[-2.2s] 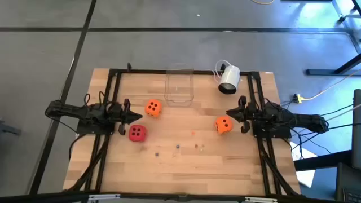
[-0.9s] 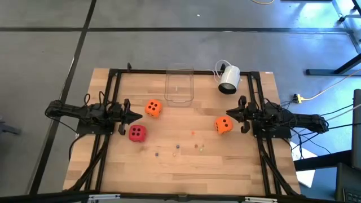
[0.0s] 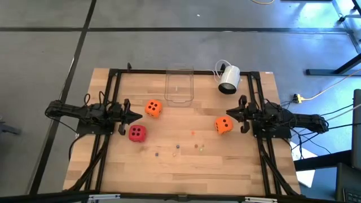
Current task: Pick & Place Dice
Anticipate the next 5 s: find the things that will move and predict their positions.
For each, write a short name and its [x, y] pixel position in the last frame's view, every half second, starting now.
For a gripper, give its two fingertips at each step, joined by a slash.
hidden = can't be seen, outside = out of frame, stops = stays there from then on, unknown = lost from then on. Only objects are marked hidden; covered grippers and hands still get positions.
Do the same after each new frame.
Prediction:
robot's left gripper: [142, 117]/[142, 117] [142, 117]/[142, 117] [142, 117]/[142, 117] [142, 117]/[142, 117] [142, 114]/[142, 114] [140, 107]/[140, 108] [140, 103]/[140, 108] [140, 102]/[140, 110] [140, 101]/[141, 111] [139, 100]/[138, 106] [136, 95]/[138, 101]
robot's right gripper: [227, 113]/[226, 111] [227, 107]/[228, 105] [230, 101]/[231, 95] [240, 95]/[237, 90] [247, 89]/[244, 83] [247, 89]/[244, 83] [247, 89]/[243, 84] [246, 89]/[243, 85] [246, 90]/[242, 85] [234, 98]/[234, 94] [230, 107]/[235, 105]

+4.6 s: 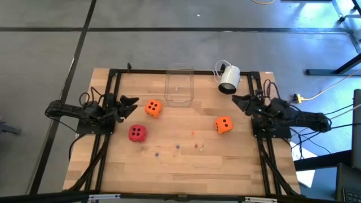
orange foam die: [224, 125] [224, 125] [224, 125] [224, 125] [224, 125] [223, 125] [222, 125] [220, 124] [212, 114] [198, 94] [187, 85]
robot's left gripper: [139, 100]/[138, 106] [135, 94]/[138, 100] stops
robot's right gripper: [232, 99]/[232, 96] [230, 108]/[236, 105] [225, 117]/[233, 114] [227, 120]/[234, 116] [225, 125]/[232, 122] [223, 127]/[229, 124] [223, 127]/[227, 125] [222, 126]/[226, 124] [213, 121]/[214, 119] [206, 90]/[208, 85] [186, 86]/[189, 78]

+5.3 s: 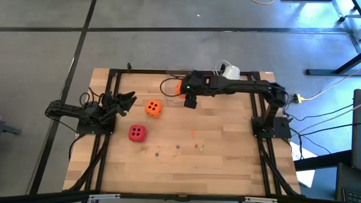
orange foam die: [184, 89] [186, 94] [186, 94] hidden [185, 96] stops
robot's left gripper: [135, 93]/[137, 98] [135, 93]/[137, 98] [135, 93]/[137, 98] [135, 93]/[137, 98] [135, 94]/[137, 98] [135, 93]/[136, 97] [135, 93]/[136, 96] [138, 95]/[146, 99] [149, 103]/[157, 105] [149, 108]/[158, 110] [151, 110]/[157, 111]
robot's right gripper: [186, 93]/[188, 86] [186, 97]/[187, 90] [186, 97]/[187, 89] [188, 99]/[188, 89] [186, 96]/[188, 85] [202, 95]/[207, 85] [221, 96]/[226, 87] [225, 92]/[231, 83] stops

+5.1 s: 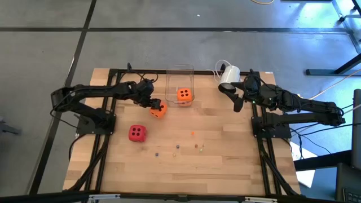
orange foam die: [159, 109] [158, 110] [155, 110] [162, 97] [170, 84] [177, 76] [179, 76] hidden hidden hidden hidden
robot's left gripper: [151, 110]/[156, 111] [153, 109]/[158, 111] [150, 106]/[155, 108] [152, 98]/[157, 99] [160, 78]/[163, 79] [168, 70]/[173, 74] [176, 71]/[178, 78] [179, 77]/[180, 84] [176, 77]/[176, 84] stops

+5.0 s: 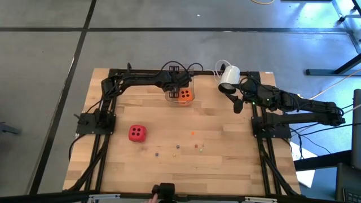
red foam die: [138, 133] [138, 133] [138, 133] [138, 133] [138, 133] [138, 133] [138, 133] [138, 133] [138, 133] [139, 134] [146, 136]
robot's left gripper: [176, 76]/[176, 83] [176, 77]/[177, 85] [174, 78]/[175, 86] [174, 78]/[175, 88] [170, 74]/[174, 84] [151, 89]/[159, 98] [129, 102]/[139, 108] [126, 122]/[136, 125] [124, 127]/[134, 129] [132, 132]/[141, 133] [139, 135]/[148, 136]

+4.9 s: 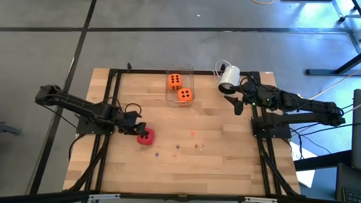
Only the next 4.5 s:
red foam die: [146, 136] [147, 136] [148, 136] [150, 134] [158, 126] [163, 107] [169, 88] [176, 73] stops
robot's left gripper: [139, 135]/[148, 135] [140, 135]/[147, 136] [142, 133]/[148, 134] [146, 131]/[150, 132] [152, 124]/[154, 124] [157, 105]/[158, 104] [163, 83]/[165, 84] [169, 71]/[173, 74] [172, 73]/[177, 77] [170, 74]/[174, 78]

